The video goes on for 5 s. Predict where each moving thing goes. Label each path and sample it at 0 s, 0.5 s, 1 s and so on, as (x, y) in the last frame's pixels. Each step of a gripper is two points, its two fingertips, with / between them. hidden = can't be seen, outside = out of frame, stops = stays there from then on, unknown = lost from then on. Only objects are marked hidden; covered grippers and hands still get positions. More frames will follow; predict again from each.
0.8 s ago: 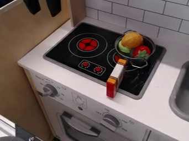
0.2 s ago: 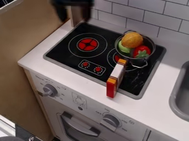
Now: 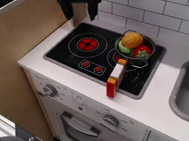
small steel pot: (135, 49) (135, 49) (135, 49) (135, 49) (135, 49) (136, 49) (138, 48) stops
toy chicken drumstick: (132, 40) (132, 40) (132, 40) (132, 40) (133, 40) (134, 40) (136, 39) (136, 39) (136, 39) (137, 39) (139, 39)
green toy pear: (125, 47) (125, 47) (125, 47) (125, 47) (125, 47) (126, 47) (128, 47) (128, 47) stops
red toy strawberry: (142, 53) (142, 53) (142, 53) (142, 53) (142, 52) (143, 52) (145, 51) (146, 51) (146, 51) (146, 50) (147, 50)
black robot gripper: (69, 19)/(92, 20) (70, 24)/(94, 23) (80, 32)/(104, 31) (97, 44)/(120, 43) (98, 48)/(121, 46) (99, 51)/(122, 49) (100, 53)/(124, 50) (100, 53)/(124, 50) (100, 52)/(124, 49) (102, 51)/(124, 48) (107, 51)/(124, 48)

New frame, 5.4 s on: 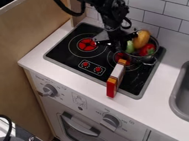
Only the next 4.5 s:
small steel pot: (138, 47) (138, 48) (137, 50) (137, 51) (134, 48) (125, 47) (116, 46) (105, 45) (88, 38) (79, 36)
toy chicken drumstick: (141, 40) (141, 39) (141, 40) (140, 42) (143, 38) (143, 36) (144, 35) stops
green toy pear: (129, 47) (128, 48) (127, 49) (127, 48) (125, 43) (117, 43) (108, 43) (98, 42) (86, 33) (78, 30)
red toy strawberry: (147, 50) (146, 51) (145, 52) (144, 53) (141, 51) (132, 49) (123, 47) (111, 46) (95, 39) (87, 35)
black robot gripper: (114, 52)/(124, 50) (116, 52)/(123, 51) (117, 52)/(122, 51) (117, 50)/(122, 49) (115, 45)/(120, 43) (104, 45)/(109, 43) (94, 45)/(99, 43) (82, 44)/(87, 42) (68, 35)/(72, 34) (60, 32)/(67, 30)

